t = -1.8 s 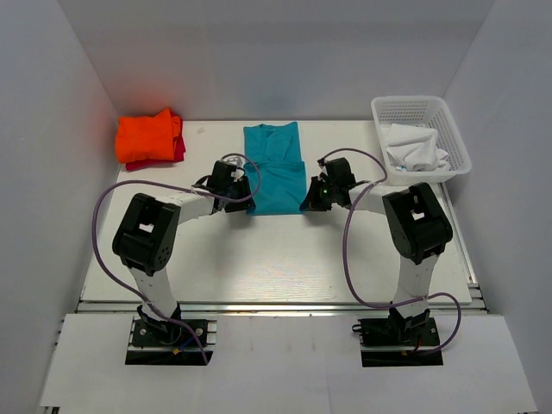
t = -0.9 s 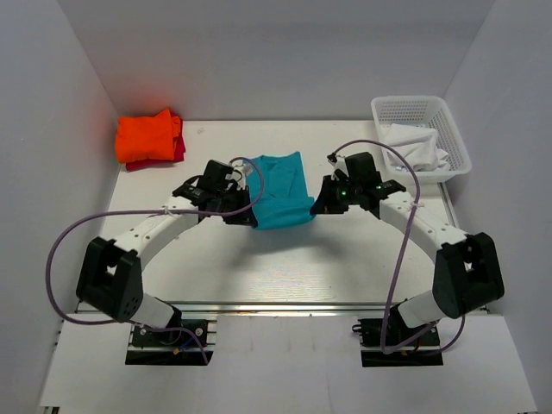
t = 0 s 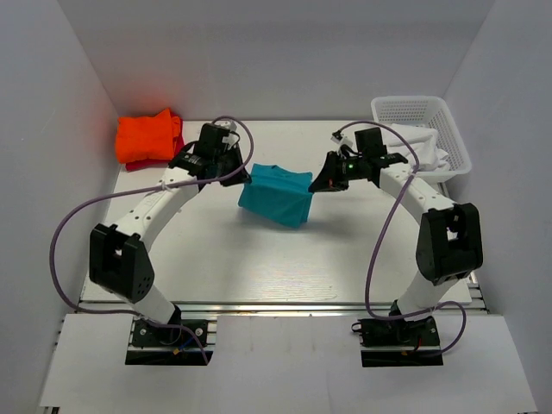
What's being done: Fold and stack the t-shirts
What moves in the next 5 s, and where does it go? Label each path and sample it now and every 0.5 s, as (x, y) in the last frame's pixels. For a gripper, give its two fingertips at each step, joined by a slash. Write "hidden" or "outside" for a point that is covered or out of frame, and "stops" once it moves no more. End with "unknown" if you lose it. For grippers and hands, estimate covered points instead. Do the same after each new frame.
teal t-shirt: (276, 196) (279, 180) (284, 166) (284, 164) (282, 169) (278, 205) (278, 229) (276, 233) (276, 231) (274, 229) (273, 225)
robot's left gripper: (249, 179)/(249, 179) (259, 150)/(259, 150) (253, 142)/(272, 136) (259, 128)/(279, 124) (262, 176)/(279, 172) (255, 220)/(274, 219) (247, 207)/(266, 208) (257, 203)/(257, 203) (256, 200)/(256, 200) (252, 194)/(252, 194) (250, 196)/(250, 196)
robot's right gripper: (309, 189)/(309, 189) (313, 169)/(313, 169) (317, 136)/(330, 144) (300, 135)/(315, 139) (293, 160)/(306, 166) (291, 201)/(305, 205) (297, 206)/(313, 203) (302, 210)/(319, 210) (311, 209)/(311, 209) stops

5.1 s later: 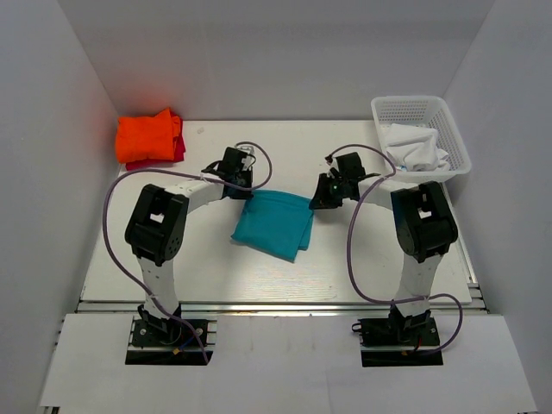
teal t-shirt: (273, 224) (273, 223) (273, 223) (278, 220) (263, 196) (219, 148) (186, 127) (163, 129) (157, 133) stops
robot's left gripper: (250, 196)/(250, 196) (229, 192)/(254, 192) (236, 217)/(256, 220) (257, 215)/(257, 215) (249, 195)/(249, 195) (209, 132)/(209, 132) (170, 111)/(170, 111) (134, 115)/(134, 115) (122, 134)/(136, 132) (112, 135)/(136, 128) (149, 112)/(175, 112)
robot's right gripper: (310, 206)/(313, 207) (302, 182)/(320, 182) (314, 199)/(335, 200) (324, 205)/(347, 206) (329, 200)/(353, 202) (330, 197)/(354, 198) (320, 188)/(343, 189) (316, 183)/(338, 184) (313, 181)/(334, 182) (310, 182)/(331, 183) (308, 186)/(328, 187)

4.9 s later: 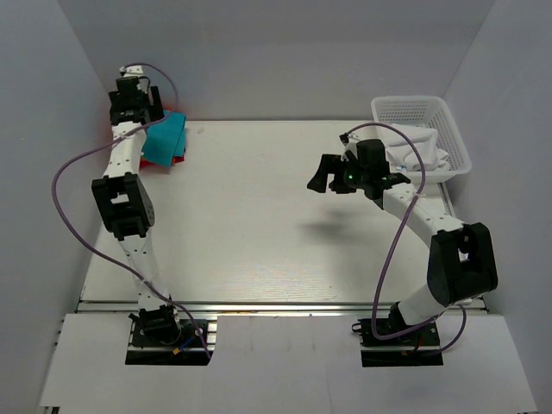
teal t-shirt: (157, 135) (149, 133) stops
robot's left gripper: (129, 117)/(156, 114) (173, 130)/(193, 135) (170, 133)/(178, 135) (168, 126)/(168, 126) (155, 125)/(174, 123) (143, 115)/(168, 111) (131, 120)/(131, 120) (132, 136)/(132, 136) (124, 115)/(145, 104) (182, 151)/(208, 146) (240, 199)/(266, 202)
robot's right gripper: (308, 185)/(329, 185) (308, 190)/(328, 191) (306, 193)/(326, 194) (306, 193)/(326, 194) (306, 193)/(326, 194) (305, 192)/(324, 193) (303, 188)/(323, 189) (302, 187)/(321, 189) (302, 197)/(320, 196) (315, 210)/(335, 206) (336, 214)/(359, 213)

